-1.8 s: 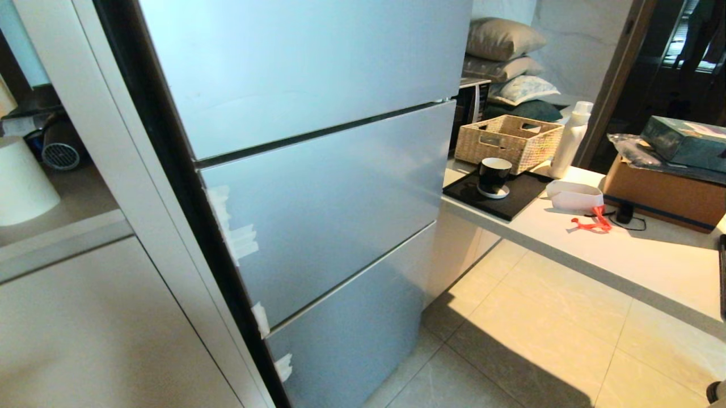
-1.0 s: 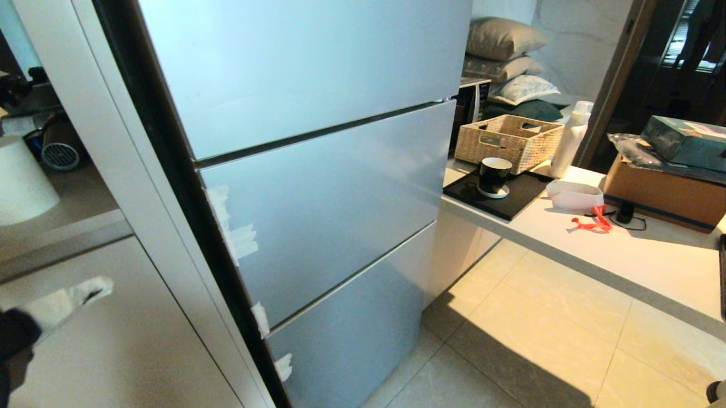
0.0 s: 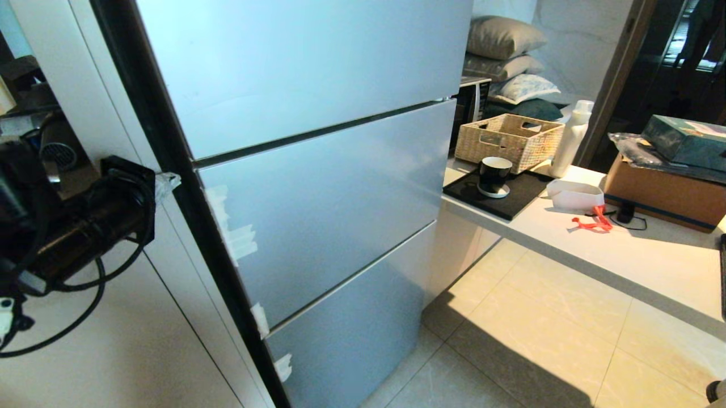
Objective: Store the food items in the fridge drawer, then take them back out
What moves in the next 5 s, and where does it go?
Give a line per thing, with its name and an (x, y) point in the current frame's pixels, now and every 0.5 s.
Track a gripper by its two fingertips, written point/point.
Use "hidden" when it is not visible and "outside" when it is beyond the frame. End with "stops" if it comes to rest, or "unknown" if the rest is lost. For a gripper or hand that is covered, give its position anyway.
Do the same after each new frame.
silver fridge door: (340, 204) (340, 204) (340, 204) (347, 209) (353, 215) (364, 221) (445, 246) (530, 240) (570, 219) (570, 206) (568, 205)
robot's left gripper: (167, 173)/(167, 171) (188, 184)/(188, 182) (201, 192)/(201, 191) (218, 198)/(218, 196) (229, 212)/(229, 210) (262, 235)/(262, 233) (241, 284)/(241, 282) (161, 272)/(162, 271) outside outside outside

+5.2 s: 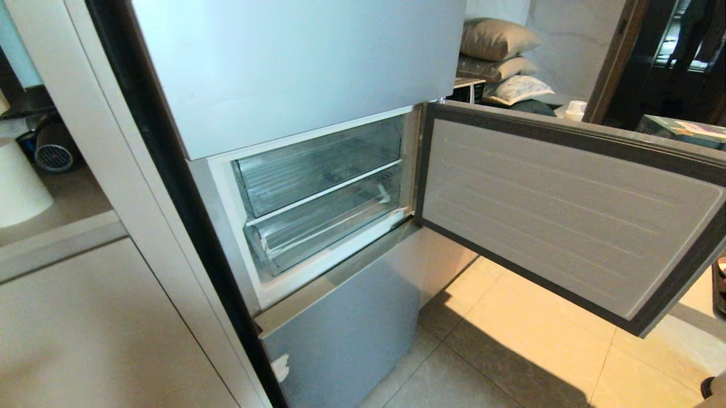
silver fridge door: (566, 205) (652, 231) hidden hidden hidden hidden hidden hidden hidden hidden hidden
clear plastic fridge drawer: (327, 221) (401, 217) (482, 232) (563, 248) (633, 262) stops
robot's right gripper: outside outside outside outside outside (700, 380)/(717, 377) (587, 303)/(624, 304) (545, 257)/(589, 261) (533, 250)/(579, 255) (525, 249)/(573, 253) (519, 246)/(567, 251)

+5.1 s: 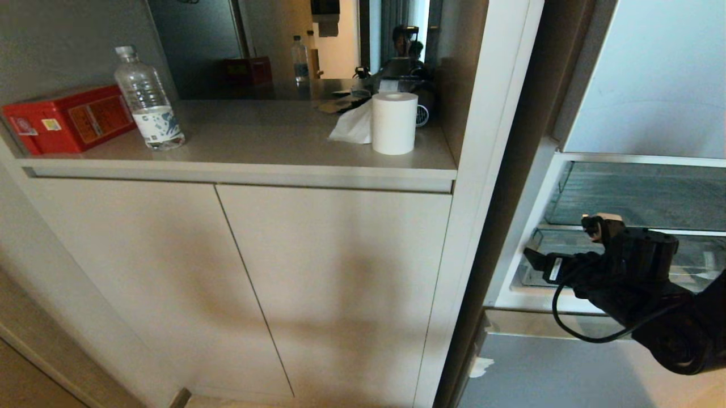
clear plastic fridge drawer: (633, 262) (633, 262) (633, 262) (639, 271) (646, 283) (648, 286) (648, 286) (648, 286) (649, 287) (655, 302) (660, 314)
robot's right gripper: (519, 246)/(567, 251) (517, 246)/(537, 247) (521, 246)/(523, 246) (535, 265)/(537, 265) (561, 293)/(566, 293) (579, 311)/(618, 313) (625, 273)/(669, 276) (630, 256)/(632, 256) (595, 264)/(597, 265) (610, 289)/(612, 289) (641, 302)/(642, 303)

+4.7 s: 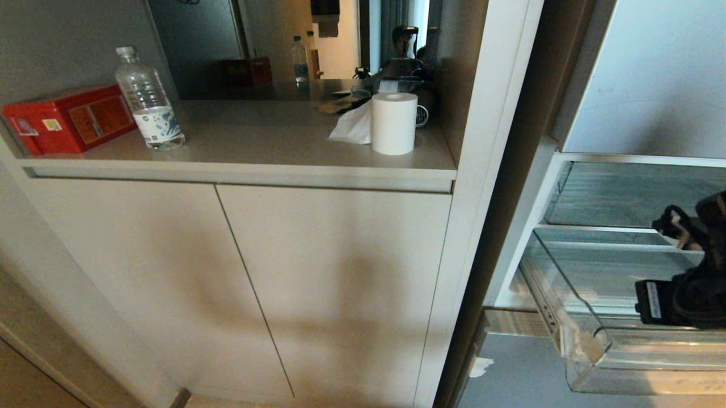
silver fridge door: hidden hidden hidden hidden hidden hidden hidden hidden (662, 231) (570, 208) (506, 193)
clear plastic fridge drawer: (658, 309) (661, 316) (662, 318) (664, 321) (664, 321) (664, 321) (644, 311) (566, 282) (458, 259) (359, 255) (301, 262)
robot's right gripper: (630, 301)/(632, 301) (639, 310)/(640, 310) (649, 328)/(650, 328) (676, 289)/(678, 290) outside outside stops

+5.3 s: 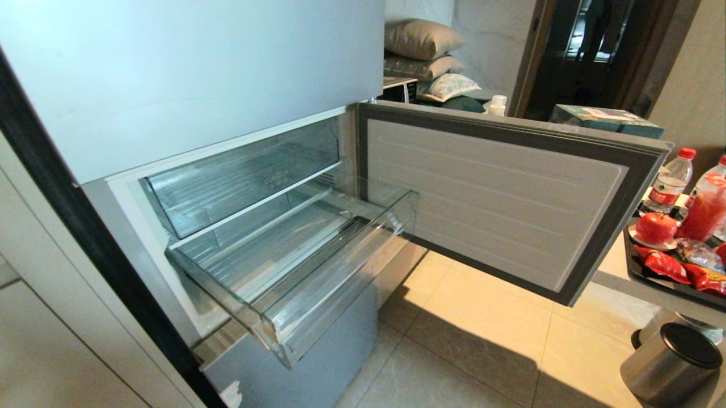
silver fridge door: (499, 192) (499, 192) (499, 192) (501, 195) (510, 201) (522, 209) stops
clear plastic fridge drawer: (295, 263) (295, 263) (295, 263) (293, 268) (289, 278) (284, 292) stops

